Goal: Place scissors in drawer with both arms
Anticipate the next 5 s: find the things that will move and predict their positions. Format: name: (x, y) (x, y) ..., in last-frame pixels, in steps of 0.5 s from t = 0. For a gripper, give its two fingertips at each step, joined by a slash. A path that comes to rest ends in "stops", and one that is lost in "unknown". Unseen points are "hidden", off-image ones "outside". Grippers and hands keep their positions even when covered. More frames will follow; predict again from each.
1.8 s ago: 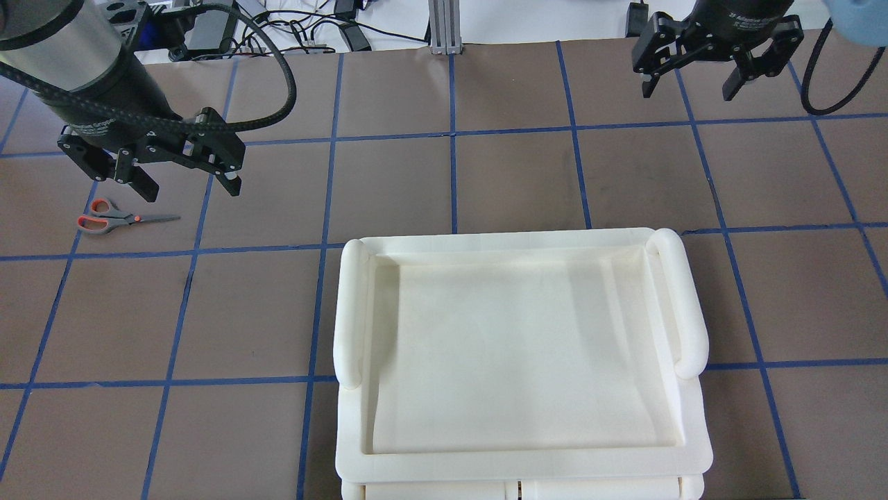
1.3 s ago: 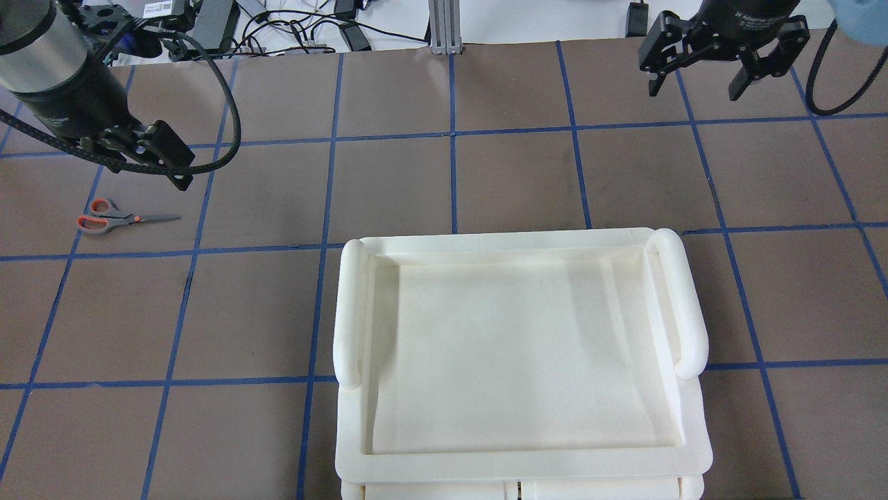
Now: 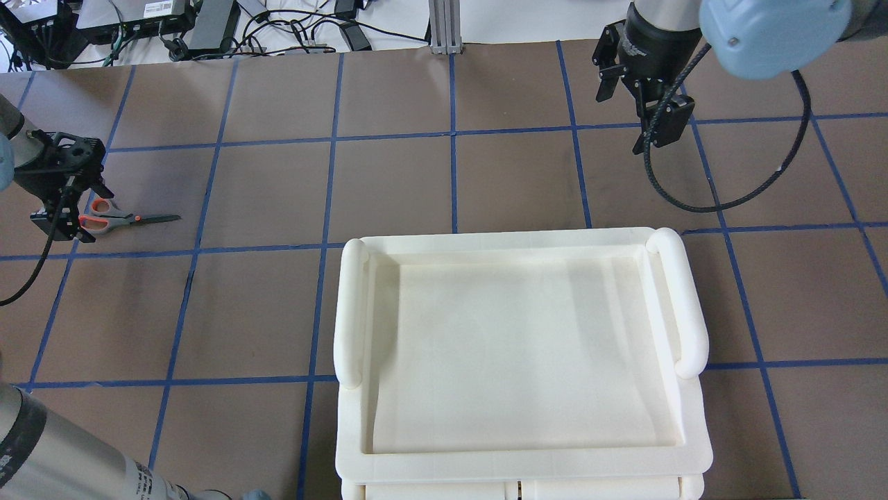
orange-handled scissors: (122, 217) (122, 217) (122, 217) (122, 217) (122, 217) (120, 216) (117, 216) (114, 213) (113, 200) (117, 186) (121, 186)
robot's left gripper: (112, 201)/(95, 242) (115, 194)/(96, 234) (126, 200)/(106, 237) (132, 203)/(114, 239) (132, 205)/(118, 235) (132, 210)/(121, 232) (129, 212)/(121, 228) (124, 209)/(118, 223) (123, 191)/(117, 206) (129, 182)/(123, 197) (132, 181)/(126, 196)
robot's right gripper: (604, 103)/(638, 151) (550, 138)/(566, 185) (520, 166)/(529, 210) (502, 188)/(508, 230) (497, 206)/(500, 246) (500, 222)/(500, 259) (501, 225)/(502, 262) (501, 232)/(501, 268) (501, 241)/(502, 276) (494, 250)/(495, 285) (491, 254)/(492, 288)

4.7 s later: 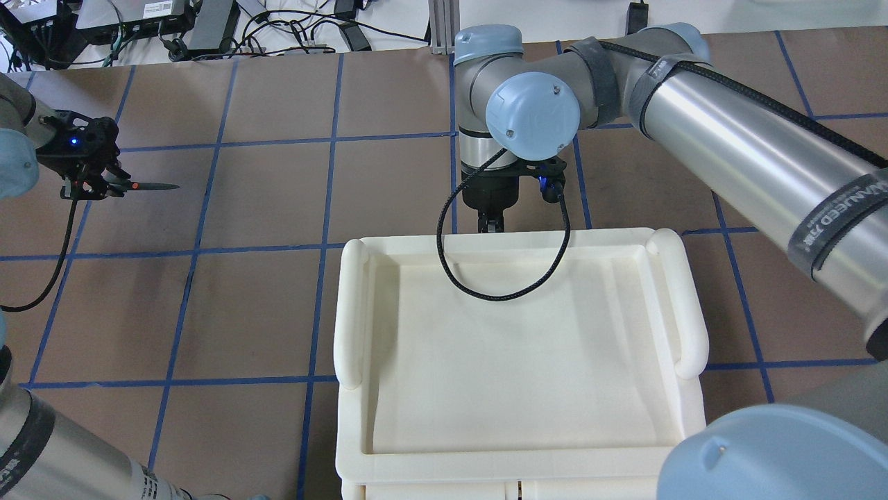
orange-handled scissors: (119, 185) (122, 187) (124, 189) (129, 184) (131, 170) (131, 153) (135, 146) (145, 145) (153, 152) stops
wooden drawer with white handle: hidden hidden hidden hidden hidden hidden (493, 264) (493, 253) (494, 244) (492, 235) (491, 229)
robot's left gripper: (130, 181)/(125, 196) (134, 183)/(129, 198) (135, 186)/(130, 201) (138, 184)/(133, 200) (144, 167)/(139, 183) (136, 150)/(131, 168) (142, 140)/(138, 161) (147, 140)/(143, 163) (158, 148)/(153, 170) stops
robot's right gripper: (492, 253)/(493, 287) (491, 254)/(492, 288) (490, 254)/(491, 288) (487, 247)/(489, 281) (489, 226)/(493, 262) (489, 209)/(498, 246) (486, 196)/(496, 233) (486, 184)/(497, 222) (489, 176)/(502, 213) (486, 167)/(499, 204) (486, 161)/(498, 197)

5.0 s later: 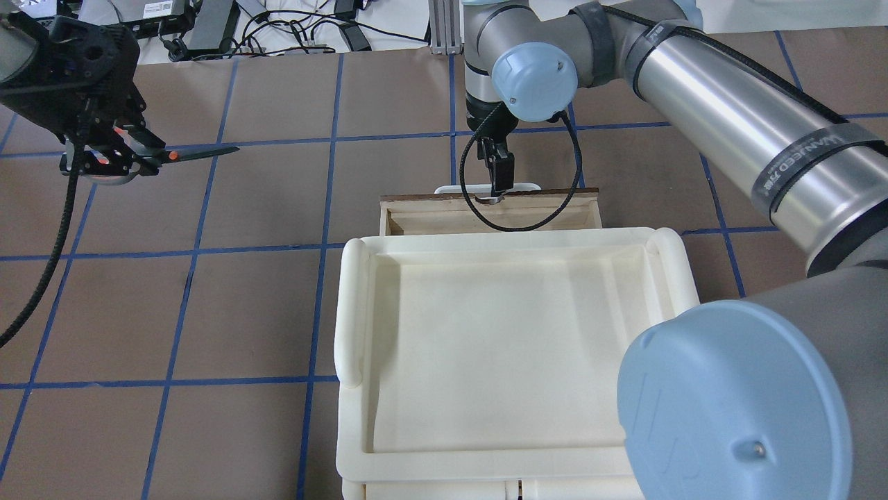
orange-handled scissors: (158, 156) (158, 156) (158, 156) (164, 156) (191, 157) (219, 158) (278, 157) (338, 155) (385, 163) (426, 175) (454, 198)
robot's left gripper: (162, 152)/(157, 174) (163, 152)/(158, 174) (164, 152)/(158, 174) (165, 152)/(160, 174) (189, 151)/(185, 173) (222, 153)/(219, 175) (269, 151)/(267, 173) (334, 144)/(334, 165) (393, 164)/(394, 184) (424, 169)/(427, 189) (449, 191)/(451, 211)
robot's right gripper: (486, 161)/(498, 197) (491, 155)/(504, 192) (498, 135)/(511, 172) (499, 133)/(512, 170) (510, 128)/(526, 165) (561, 97)/(600, 130) (644, 80)/(704, 103) (671, 69)/(742, 82) (675, 58)/(748, 64) (677, 52)/(753, 52) (676, 60)/(753, 59)

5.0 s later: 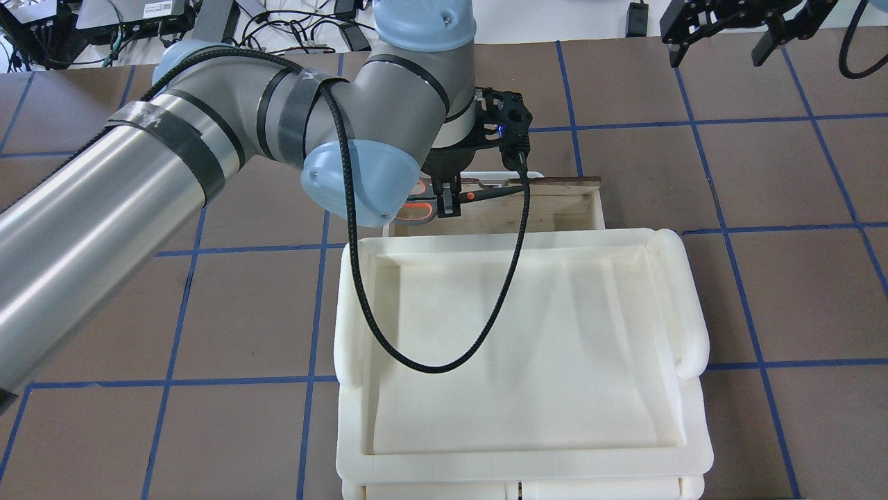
orange-handled scissors: (455, 199) (469, 215) (478, 227) (488, 235) hidden hidden hidden hidden hidden hidden hidden
robot's left gripper: (450, 193)/(452, 212) (464, 211)/(466, 230) (471, 223)/(474, 241) (478, 233)/(480, 252) (480, 240)/(483, 258) (482, 243)/(485, 261) (483, 245)/(486, 263) (485, 239)/(488, 261) (488, 217)/(492, 250) (477, 180)/(482, 214) (414, 144)/(420, 181)
robot's right gripper: (676, 61)/(753, 60) (652, 79)/(727, 77) (638, 95)/(713, 93) (629, 100)/(704, 97) (627, 101)/(702, 98) stops

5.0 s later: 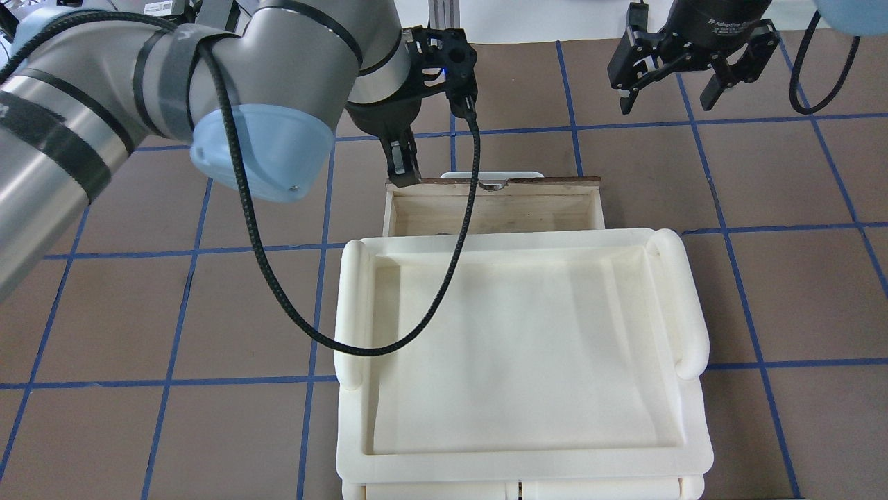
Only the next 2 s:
robot's left gripper: (409, 143)/(416, 180) (283, 108)/(302, 160) (147, 106)/(203, 144) (162, 133)/(233, 134) (199, 157)/(274, 155)

